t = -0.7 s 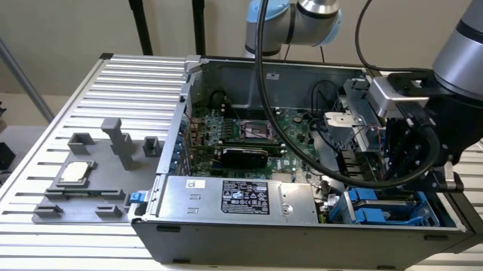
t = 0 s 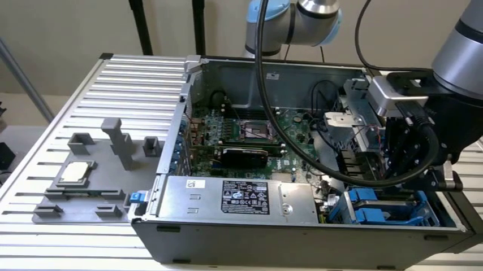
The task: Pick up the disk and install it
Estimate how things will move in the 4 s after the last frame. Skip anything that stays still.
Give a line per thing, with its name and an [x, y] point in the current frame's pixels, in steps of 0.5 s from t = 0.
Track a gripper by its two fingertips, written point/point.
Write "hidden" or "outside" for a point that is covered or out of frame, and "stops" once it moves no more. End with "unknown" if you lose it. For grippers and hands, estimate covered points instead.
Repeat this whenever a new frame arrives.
gripper: [390, 189]/[390, 189] [390, 189]/[390, 189] [390, 190]/[390, 190] [391, 191]/[391, 191] [390, 193]/[390, 193] [389, 194]/[389, 194] [384, 163]/[411, 213] [382, 158]/[409, 210] [374, 158]/[399, 210]

